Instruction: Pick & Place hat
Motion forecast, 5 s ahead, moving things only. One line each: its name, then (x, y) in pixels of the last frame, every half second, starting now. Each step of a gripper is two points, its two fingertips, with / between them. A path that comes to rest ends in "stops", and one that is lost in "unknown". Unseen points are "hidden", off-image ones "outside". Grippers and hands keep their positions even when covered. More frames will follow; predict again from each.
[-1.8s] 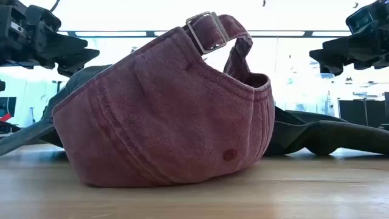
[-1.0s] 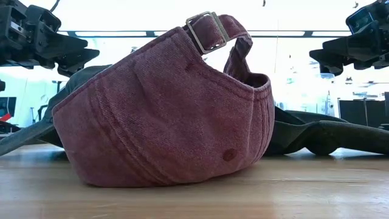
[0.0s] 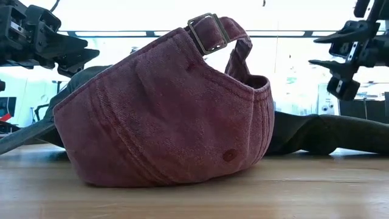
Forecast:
black baseball cap: (302, 132) (302, 132) (302, 132) (302, 132) (302, 132) (305, 129) (300, 71) (279, 21) (268, 40) (266, 86) (265, 105)
robot's right gripper: (314, 43)/(309, 59) (330, 24)/(326, 40) (351, 34)/(351, 51) outside outside/(359, 106) (341, 146)/(330, 134) (343, 91)/(343, 91) outside (261, 59)/(261, 59) (257, 71)/(264, 75) (245, 18)/(253, 28)

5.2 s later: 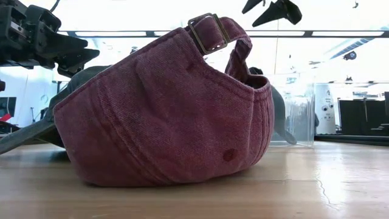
maroon baseball cap: (166, 113) (166, 113) (166, 113) (166, 113) (177, 117) (186, 120) (191, 115) (183, 111) stops
dark grey baseball cap: (88, 113) (88, 113) (88, 113) (89, 112) (104, 114) (118, 115) (129, 111) (139, 99) (184, 25) hidden hidden
robot's left gripper: (96, 57)/(86, 49) (96, 57)/(86, 49) (97, 32)/(88, 14) (99, 50)/(98, 33) (70, 96)/(79, 83) (41, 125)/(55, 114) (63, 112)/(75, 98) (91, 91)/(95, 83) outside outside outside
robot's right gripper: (244, 13)/(252, 24) outside/(232, 2) outside/(183, 5) (161, 53)/(182, 75) (166, 86)/(188, 104) (201, 131)/(223, 143) (182, 120)/(204, 135) (170, 109)/(191, 126) (228, 3)/(240, 23) outside outside

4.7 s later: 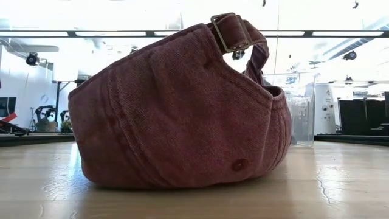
maroon baseball cap: (181, 111) (181, 111) (181, 111) (181, 111) (181, 111) (181, 111) (181, 111) (181, 111) (181, 111) (181, 111) (178, 92)
dark grey baseball cap: hidden hidden hidden hidden (298, 13) (289, 43) (282, 73) (281, 87) (281, 88) (280, 89) (280, 91)
robot's left gripper: outside outside outside outside outside (161, 57)/(170, 41) (128, 90)/(137, 75) (84, 85)/(69, 63) (96, 83)/(67, 85) (104, 127)/(77, 140) (112, 124)/(104, 129)
robot's right gripper: outside outside outside outside outside (278, 56)/(278, 56) (278, 87)/(284, 89) (263, 69)/(276, 75) (264, 71)/(277, 76) (263, 58)/(276, 68) (261, 47)/(271, 58)

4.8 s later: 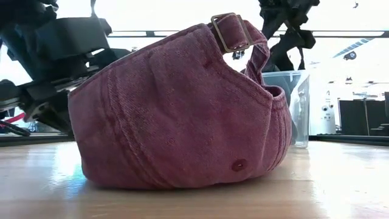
maroon baseball cap: (181, 111) (174, 64) (167, 17) (185, 32) (195, 80) (194, 89) (194, 95) (193, 98) stops
robot's left gripper: (115, 127)/(95, 140) (105, 117)/(104, 117) outside (178, 32)/(178, 32) (188, 81)/(188, 81) (186, 98)/(186, 98) (184, 91)/(185, 91) (178, 82)/(185, 81) (170, 41)/(177, 37) (163, 35)/(169, 30) (162, 28)/(169, 23)
robot's right gripper: (260, 46)/(270, 58) (265, 33)/(271, 47) outside outside/(312, 10) outside/(321, 13) (337, 28)/(322, 50) (349, 21)/(331, 45) outside/(334, 9) (331, 39)/(318, 60) (303, 63)/(302, 78) (302, 66)/(302, 80)

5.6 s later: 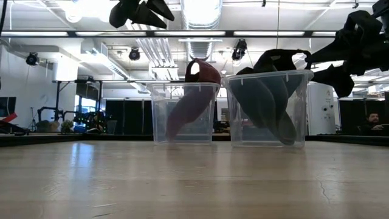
robot's left gripper: (163, 23)/(169, 17) (163, 23)/(169, 17) (163, 23)/(169, 17) (163, 23)/(169, 17) (157, 40)/(163, 36) outside outside (127, 21)/(126, 13) (108, 36)/(103, 29) (100, 54)/(94, 48) (96, 59)/(89, 53)
robot's right gripper: (305, 63)/(303, 78) (305, 63)/(303, 78) (305, 64)/(303, 78) (322, 44)/(306, 55) (318, 61)/(302, 72) (316, 56)/(301, 65) stops

